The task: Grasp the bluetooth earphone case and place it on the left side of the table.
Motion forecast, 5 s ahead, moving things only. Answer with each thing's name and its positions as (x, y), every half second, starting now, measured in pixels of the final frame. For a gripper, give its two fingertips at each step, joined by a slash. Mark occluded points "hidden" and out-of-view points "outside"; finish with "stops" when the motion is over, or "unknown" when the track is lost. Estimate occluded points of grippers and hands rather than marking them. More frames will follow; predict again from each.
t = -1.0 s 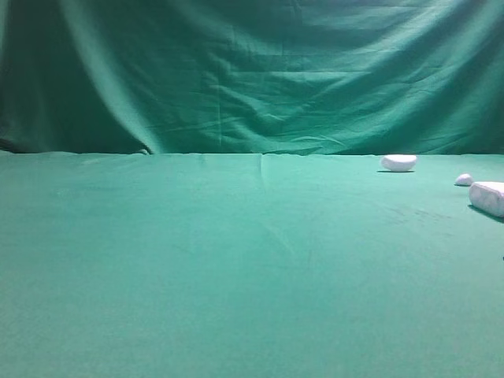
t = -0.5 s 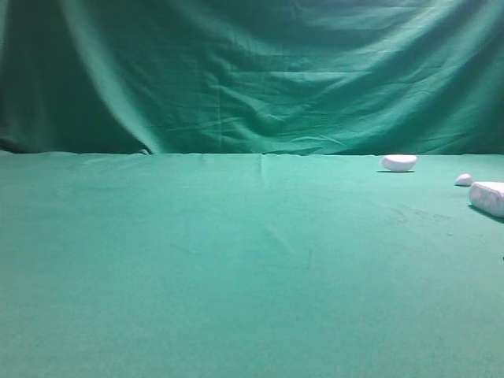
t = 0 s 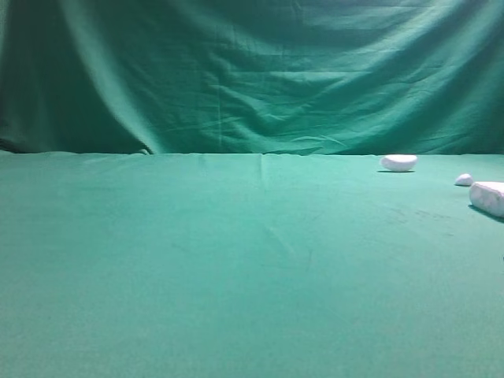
white earphone case: (490, 198) (490, 198) (490, 198) (490, 198) (490, 198) (490, 198) hidden (288, 40) (69, 105) (13, 177) (10, 193)
black robot gripper: outside outside outside outside outside (473, 210)/(502, 206) (478, 190)/(491, 187) (262, 41)/(313, 41) (49, 106)/(94, 114) (0, 167)/(46, 172) (0, 172)/(52, 176)

